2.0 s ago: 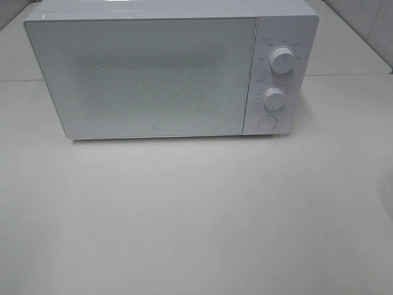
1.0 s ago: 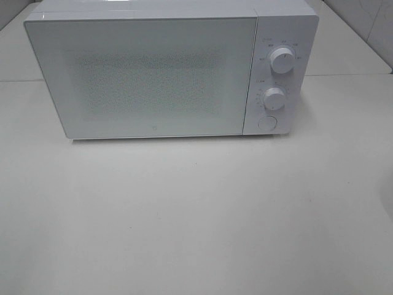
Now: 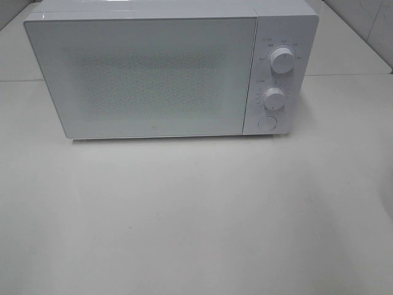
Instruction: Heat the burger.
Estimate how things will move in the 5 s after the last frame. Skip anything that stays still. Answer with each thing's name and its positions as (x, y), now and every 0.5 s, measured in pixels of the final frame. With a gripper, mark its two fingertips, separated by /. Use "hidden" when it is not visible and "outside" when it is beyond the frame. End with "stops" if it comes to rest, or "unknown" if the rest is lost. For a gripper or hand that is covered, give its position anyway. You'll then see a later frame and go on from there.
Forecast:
black robot gripper: outside (373, 103)/(377, 96) (351, 127)/(355, 120) (313, 146)/(317, 141) (290, 145)/(293, 140) (277, 139)/(279, 135) (263, 133)/(265, 129) (262, 130)/(263, 126) (263, 128)/(265, 124) (262, 124)/(263, 121) (261, 124)/(262, 121)

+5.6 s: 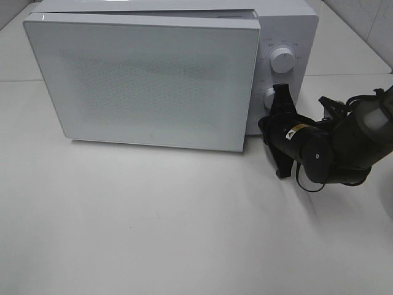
white microwave door: (146, 84) (119, 115) (102, 135) (98, 137) (94, 140) stops
black robot gripper: (260, 125)/(261, 121) (260, 125)/(261, 121) (260, 124)/(261, 121) (259, 123)/(260, 119) (259, 122)/(260, 118) (266, 132)/(268, 128) (278, 151)/(282, 146) (286, 173)/(292, 170) (313, 196)/(319, 195) (346, 202)/(352, 202) (374, 198)/(380, 198)

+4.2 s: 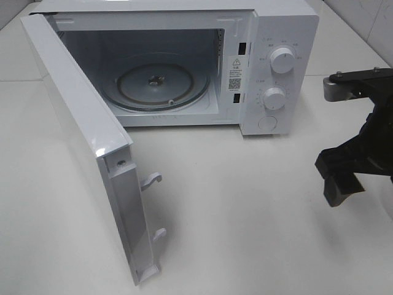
pink plate: hidden hidden hidden hidden hidden hidden hidden hidden hidden (391, 187) (375, 185)
black robot gripper: (329, 205)/(335, 204) (357, 201)/(364, 200) (386, 197)/(392, 197) (389, 202)/(392, 201) (387, 213)/(392, 212) (391, 199)/(392, 204) (392, 194)/(392, 200) (392, 190)/(392, 197) (392, 187)/(392, 201) (392, 190)/(392, 208) (382, 183)/(381, 202)

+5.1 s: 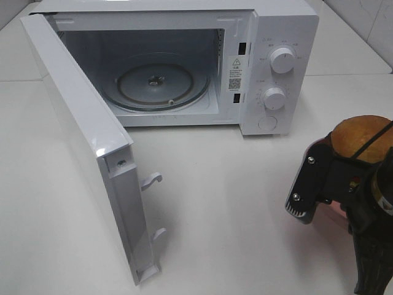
pink plate: (372, 184) (346, 180) (303, 179) (266, 175) (233, 155) (199, 134) (180, 126) (169, 117) (160, 108) (149, 92) (146, 91)
burger: (362, 155) (335, 152) (282, 155) (238, 157) (205, 137) (173, 117) (155, 109) (147, 103) (139, 95) (128, 78) (125, 78)
black robot gripper: (379, 181)/(378, 200) (373, 155)/(370, 182) (330, 154)/(331, 180) (292, 152)/(298, 176) (260, 131)/(267, 154) (228, 109)/(235, 131) (206, 98)/(214, 120) (193, 86)/(200, 108) (177, 76)/(185, 98) (165, 61)/(172, 85) (158, 64)/(166, 86)

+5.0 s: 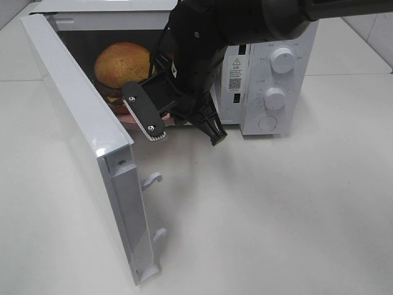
pink plate: (146, 91) (135, 87) (137, 86) (140, 85) (142, 83) (145, 82) (149, 82) stops
burger: (125, 78) (114, 74) (116, 71) (119, 68) (123, 66) (128, 65) (133, 65) stops
black robot gripper: (158, 64)/(166, 86) (145, 66)/(152, 87) (146, 69)/(152, 89) (147, 71)/(152, 91) (150, 71)/(155, 91) (154, 71)/(159, 91) (160, 72)/(164, 92) (159, 71)/(163, 92) (158, 71)/(162, 102) (159, 74)/(161, 110) (161, 80)/(163, 115)

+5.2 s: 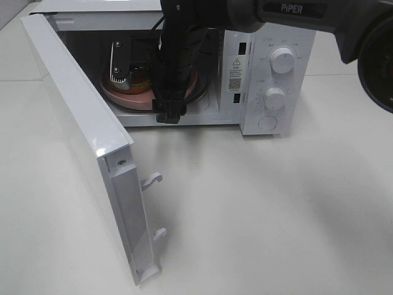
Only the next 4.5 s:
black robot gripper: (163, 83)/(165, 117) (186, 109)/(188, 136) (214, 131)/(215, 152) (255, 143)/(252, 160) (304, 148)/(303, 164) (348, 141)/(347, 158) (389, 136)/(389, 154) outside outside outside

